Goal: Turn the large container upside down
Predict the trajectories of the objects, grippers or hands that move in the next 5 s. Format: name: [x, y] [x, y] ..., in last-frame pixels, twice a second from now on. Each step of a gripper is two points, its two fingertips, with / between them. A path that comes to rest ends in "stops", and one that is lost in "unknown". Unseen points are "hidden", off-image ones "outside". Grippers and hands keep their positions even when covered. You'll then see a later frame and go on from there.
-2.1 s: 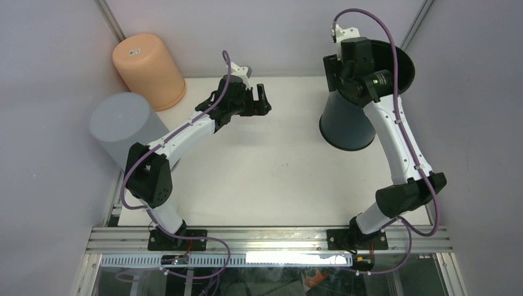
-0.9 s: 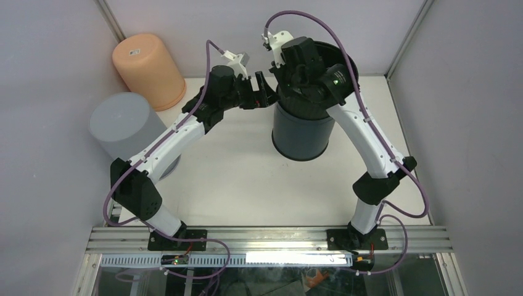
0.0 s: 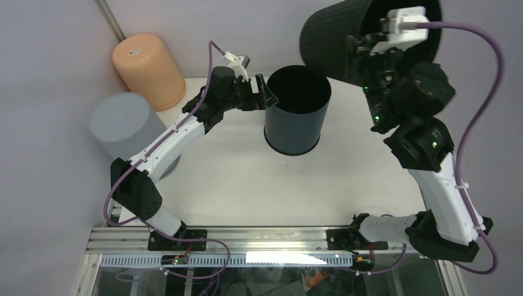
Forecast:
black ribbed bin: [372, 39] [433, 88] [361, 102] [329, 109] [302, 117] [298, 127] stops
large dark blue bin with deer logo: [297, 110] [297, 110] [284, 109] [232, 109] [190, 110] stops
robot's left gripper: [260, 101]/[277, 100] [264, 89]/[282, 91] [257, 86]/[277, 88] [252, 82]/[272, 85] [260, 90]/[278, 92] [262, 103]/[281, 104] [262, 108]/[280, 108] [259, 109]/[278, 109] [248, 107]/[267, 105] [252, 111]/[269, 109] [260, 113]/[276, 109]
robot's right gripper: [352, 35]/[352, 35] [393, 66]/[393, 66] [328, 88]/[328, 88] [295, 88]/[295, 88] [325, 98]/[325, 98] [328, 105]/[330, 108] [336, 105]/[345, 112] [321, 112]/[333, 117] [329, 115]/[337, 118] [334, 114]/[336, 115] [334, 114]/[341, 116]

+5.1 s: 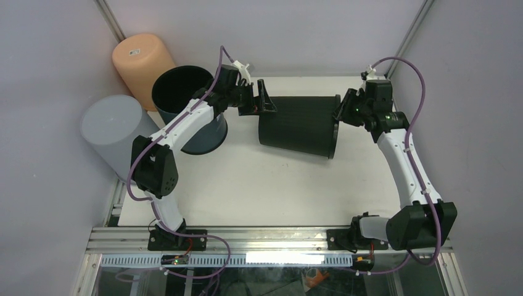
black ribbed bin: [301, 125] [302, 126] [302, 124] [296, 114] [282, 113] [271, 146] [264, 161] [255, 156] [249, 143] [252, 125] [270, 117]
robot's left gripper: [260, 113]/[276, 109] [261, 113]/[276, 109] [264, 115]/[278, 111] [264, 93]/[279, 89] [293, 77]/[304, 77] [300, 89]/[311, 87] [293, 90]/[305, 88] [245, 92]/[259, 88] [246, 95]/[260, 91] [246, 97]/[260, 94] [250, 93]/[263, 90]
robot's right gripper: [335, 114]/[342, 116] [337, 116]/[340, 117] [338, 116]/[340, 117] [336, 114]/[338, 114] [314, 138]/[315, 139] [321, 149]/[321, 149] [322, 124]/[333, 131] [288, 116]/[300, 112] [272, 124]/[277, 123] [293, 119]/[294, 120] [313, 124]/[313, 124]

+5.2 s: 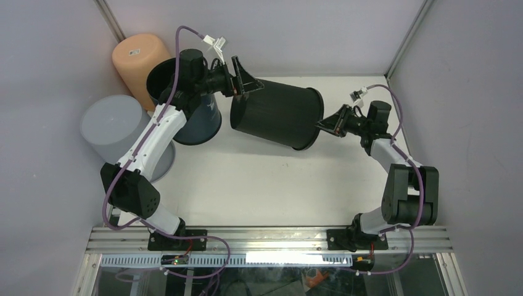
black ribbed bin: [278, 114] [292, 104] [314, 105] [333, 109] [333, 109] [333, 109] [352, 101] [374, 92] stops
large dark blue bin with deer logo: [184, 101] [184, 101] [184, 101] [184, 101] [184, 101] [184, 101] [184, 101] [184, 101] [184, 101] [215, 103] [245, 101]
robot's left gripper: [251, 87]/[263, 85] [251, 76]/[261, 75] [251, 78]/[261, 76] [253, 80]/[263, 78] [259, 93]/[273, 92] [229, 81]/[248, 80] [203, 74]/[227, 71] [193, 69]/[218, 65] [200, 86]/[217, 85] [220, 87]/[221, 87] [272, 80]/[273, 80]
robot's right gripper: [316, 124]/[316, 125] [319, 134]/[320, 135] [335, 144]/[335, 145] [352, 133]/[358, 142] [343, 98]/[351, 105] [289, 101]/[300, 103] [312, 93]/[326, 95] [310, 97]/[324, 99] [307, 102]/[322, 104] [308, 105]/[322, 107] [322, 99]/[335, 105]

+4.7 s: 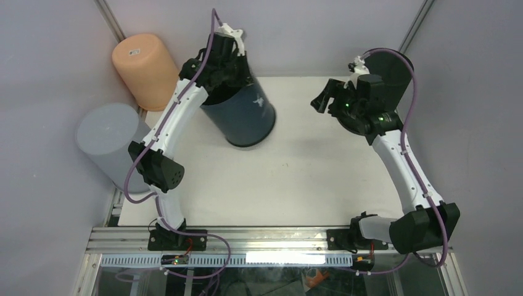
large dark blue bin with deer logo: [234, 104] [253, 99] [261, 91] [271, 88] [268, 88] [284, 101] [298, 118] [301, 126] [299, 123] [297, 120] [287, 95]
robot's left gripper: [252, 81]/[253, 81] [258, 74]/[258, 73] [253, 62]/[253, 62] [259, 60]/[260, 60] [254, 55]/[254, 55] [241, 76]/[255, 67] [225, 78]/[244, 70] [220, 78]/[240, 71] [220, 80]/[240, 73] [224, 86]/[245, 81] [219, 84]/[241, 79]
robot's right gripper: [313, 102]/[329, 106] [319, 104]/[329, 112] [299, 123]/[304, 130] [302, 118]/[304, 116] [303, 115]/[303, 115] [317, 96]/[317, 96] [313, 99]/[313, 99] [263, 124]/[274, 117] [319, 105]/[341, 103] [303, 161]/[317, 160] [281, 111]/[296, 117]

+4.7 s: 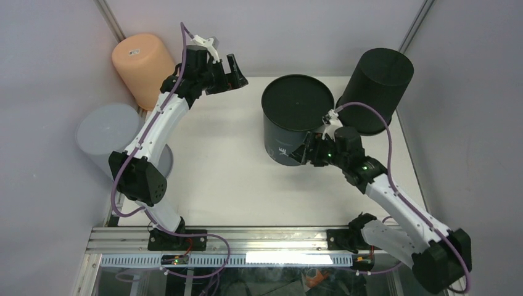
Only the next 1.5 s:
large dark blue bin with deer logo: [297, 119] [282, 83] stops
robot's left gripper: [225, 87]/[246, 81] [215, 84]/[237, 78] [215, 111]/[236, 105] [223, 113]/[245, 109]
robot's right gripper: [290, 155]/[304, 155] [287, 100]/[302, 108] [313, 118]/[335, 125] [319, 121]/[342, 129]

